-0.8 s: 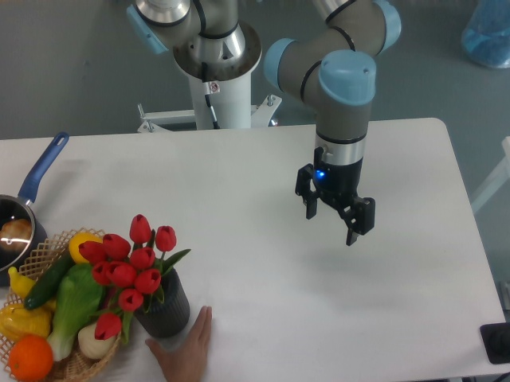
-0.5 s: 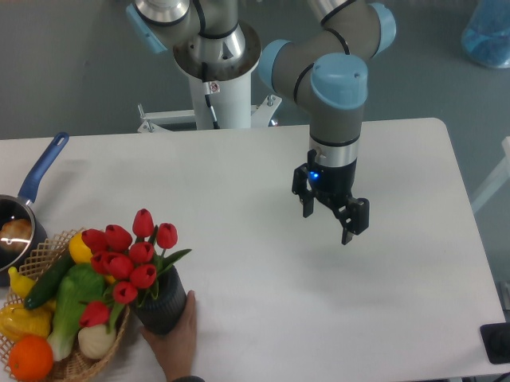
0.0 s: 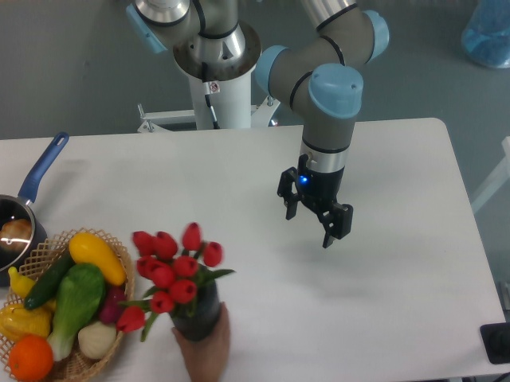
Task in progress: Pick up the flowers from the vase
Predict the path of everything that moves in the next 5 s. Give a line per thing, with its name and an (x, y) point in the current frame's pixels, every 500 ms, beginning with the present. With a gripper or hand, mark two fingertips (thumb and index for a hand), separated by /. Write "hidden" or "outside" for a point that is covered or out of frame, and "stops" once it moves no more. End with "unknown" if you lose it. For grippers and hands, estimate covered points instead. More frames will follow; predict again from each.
red tulip bouquet: (178, 282) (193, 287) (193, 287) (193, 287) (192, 286) (191, 286) (191, 286) (187, 285) (185, 283) (192, 269) (200, 252)
dark gray ribbed vase: (195, 306) (209, 310) (209, 310) (209, 310) (209, 310) (209, 310) (209, 310) (209, 310) (208, 309) (203, 306) (199, 303)
human hand: (174, 329)/(222, 303) (198, 380)/(233, 360) outside outside outside outside outside outside outside outside outside
gripper: (323, 244)/(289, 219) (307, 253)/(272, 226) (280, 257)/(241, 226) (243, 270)/(207, 234) (225, 289)/(192, 248) (231, 292)/(197, 251) (229, 295)/(196, 254) (214, 296)/(194, 271) (202, 284)/(202, 284) (203, 273)/(203, 273) (213, 250)/(213, 250)

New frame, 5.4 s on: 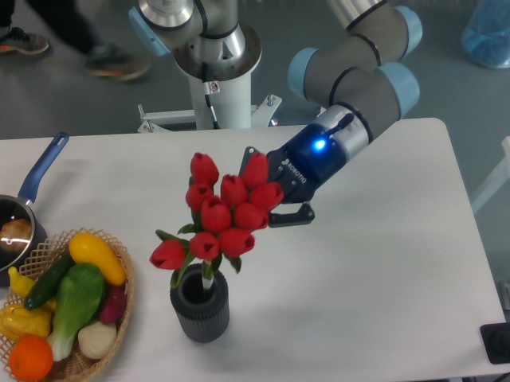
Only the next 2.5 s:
red tulip bouquet: (218, 221) (257, 185) (290, 190) (313, 212) (324, 236) (324, 237)
gripper: (229, 225)/(229, 225) (259, 195)/(259, 195) (291, 187)/(291, 187) (325, 213)/(325, 213) (349, 230)/(349, 230) (326, 213)/(324, 212)

